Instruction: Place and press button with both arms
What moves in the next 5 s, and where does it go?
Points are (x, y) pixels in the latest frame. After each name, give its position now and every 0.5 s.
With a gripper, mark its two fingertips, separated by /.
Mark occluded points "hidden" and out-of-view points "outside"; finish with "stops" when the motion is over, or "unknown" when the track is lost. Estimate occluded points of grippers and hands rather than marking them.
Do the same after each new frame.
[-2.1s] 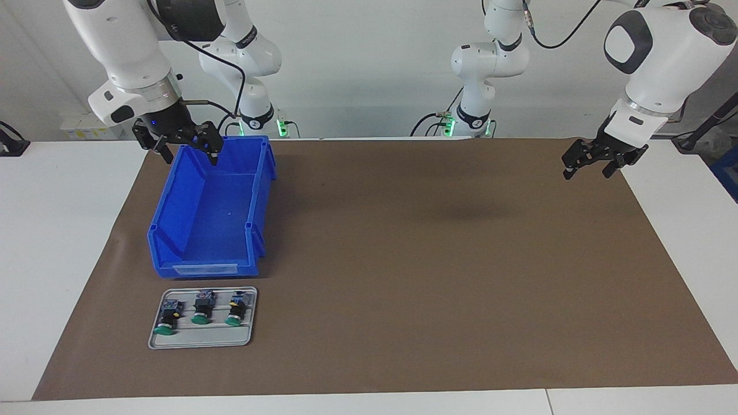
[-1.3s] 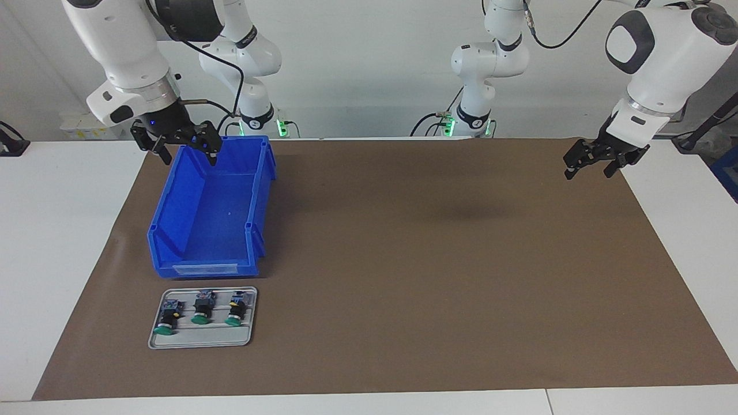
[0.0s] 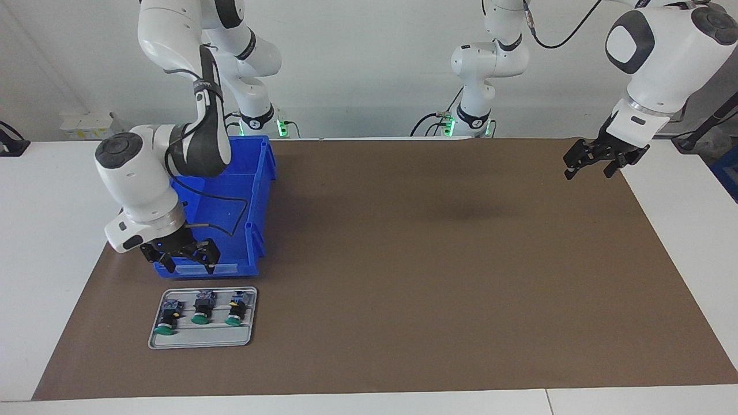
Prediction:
green-capped push button: (203, 307) (203, 307) (203, 307) (204, 307) (200, 302) (227, 286) (287, 265) (349, 248) (395, 236) (411, 235) (410, 239)
robot's right gripper: (174, 270)/(210, 271) (171, 293)/(205, 296) (184, 304)/(216, 305) (194, 306)/(211, 306) (193, 304)/(208, 305) (222, 280)/(236, 285) (283, 260)/(292, 270) (353, 237)/(358, 249) (404, 228)/(408, 240) (415, 229)/(418, 240) (409, 233)/(410, 244)

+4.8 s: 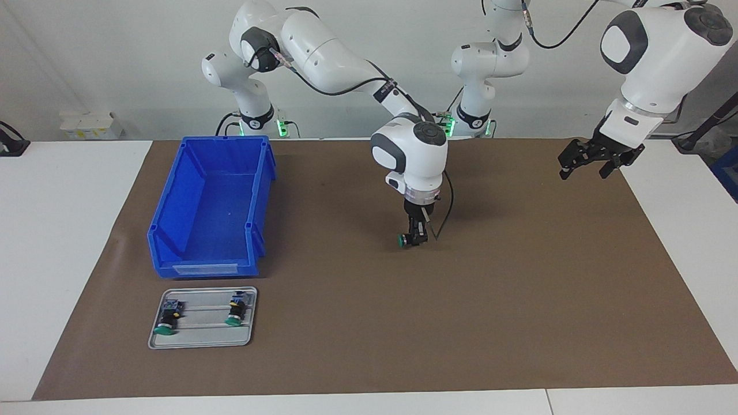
robot's left gripper: (566, 176)/(603, 174) (561, 176)/(598, 175) (551, 176)/(589, 176) (521, 179)/(561, 186) (455, 194)/(485, 215) (427, 192)/(444, 217) (412, 211)/(425, 236) (400, 217)/(410, 242) (396, 223)/(407, 247) (392, 226)/(403, 249) (392, 230)/(401, 250)
robot's right gripper: (413, 233)/(415, 244) (407, 228)/(410, 247) (384, 228)/(385, 254) (337, 219)/(341, 246) (283, 203)/(297, 228) (214, 184)/(245, 199) (173, 177)/(213, 180) (178, 176)/(218, 178) (169, 168)/(210, 171) stops

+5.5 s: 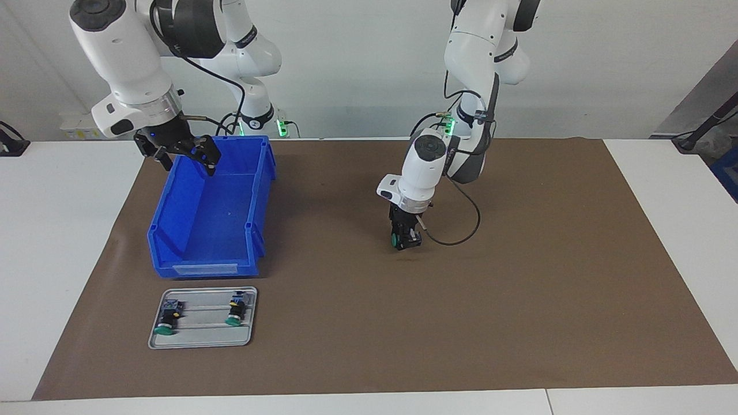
green-capped push button: (406, 240) (404, 239) (413, 242) (436, 238) (464, 224) (474, 214) (461, 211) (446, 209) (436, 203) stops
robot's left gripper: (394, 236)/(400, 249) (396, 240)/(400, 248) (405, 247)/(411, 256) (425, 235)/(431, 245) (463, 220)/(467, 231) (461, 213)/(466, 223) (447, 210)/(451, 220) (433, 209)/(438, 218) (424, 200)/(428, 209) stops

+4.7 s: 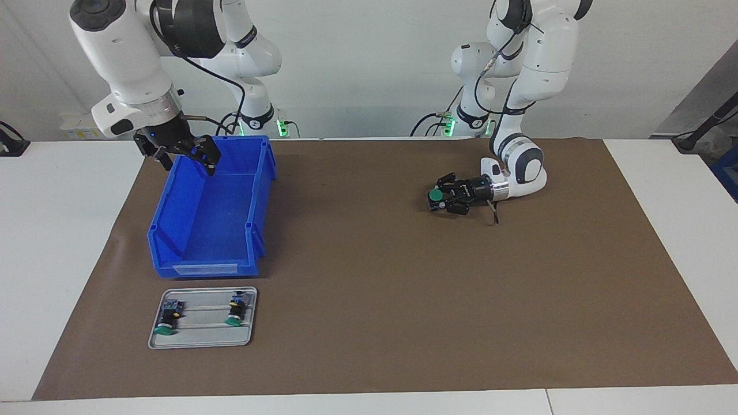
robot's left gripper: (428, 196)/(432, 205) (429, 198)/(432, 206) (428, 195)/(433, 208) (425, 193)/(432, 210) (423, 189)/(429, 208) (433, 188)/(438, 206) (448, 193)/(455, 211) (479, 200)/(486, 219) (515, 191)/(520, 215) (530, 161)/(541, 185) (501, 138)/(519, 155)

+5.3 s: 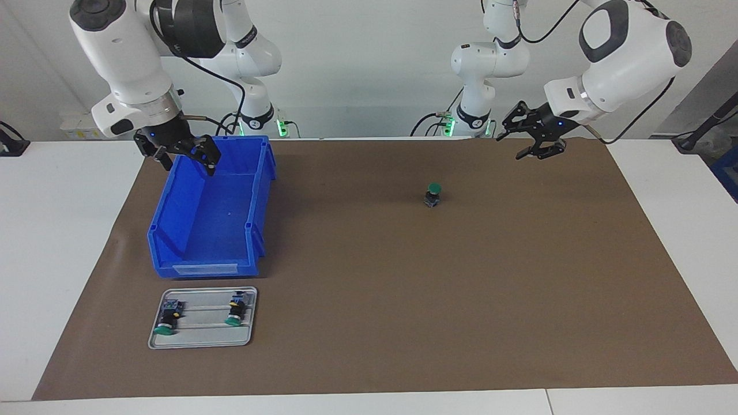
robot's left gripper: (482, 143)/(500, 150) (463, 165)/(463, 165) (446, 177)/(447, 177) (437, 184)/(438, 184) (436, 189)/(437, 189) (436, 191)/(436, 192) (436, 192)/(436, 192) (470, 187)/(470, 187) (538, 159)/(538, 159) (562, 139)/(563, 139) (575, 150)/(575, 150)
robot's right gripper: (171, 167)/(211, 172) (171, 167)/(211, 172) (171, 167)/(211, 172) (171, 167)/(211, 172) (171, 167)/(211, 172) (171, 167)/(211, 172) (172, 167)/(212, 172) (177, 168)/(217, 172) (220, 168)/(259, 171) (282, 170)/(320, 174) (347, 176)/(381, 181)

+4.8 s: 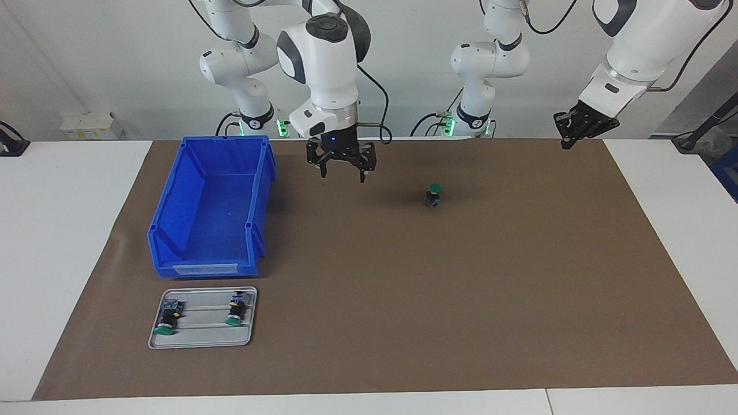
green-capped push button: (432, 195) (432, 195) (432, 195) (432, 195) (432, 195) (432, 195) (432, 195) (432, 195) (432, 196) (427, 196) (355, 193)
robot's left gripper: (568, 145)/(568, 145) (584, 166)/(584, 166) (599, 179)/(599, 179) (588, 181)/(589, 181) (584, 188)/(617, 187) (580, 188)/(620, 186) (574, 178)/(614, 176) (563, 176)/(603, 173) (562, 173)/(600, 169) stops
robot's right gripper: (325, 175)/(361, 180) (372, 177)/(405, 182) (396, 182)/(425, 188) (415, 189)/(442, 197) (418, 189)/(444, 197) (417, 192)/(442, 199) (420, 191)/(444, 197) (425, 194)/(441, 198) (427, 196)/(440, 199) (410, 193)/(425, 197) (341, 191)/(358, 194)

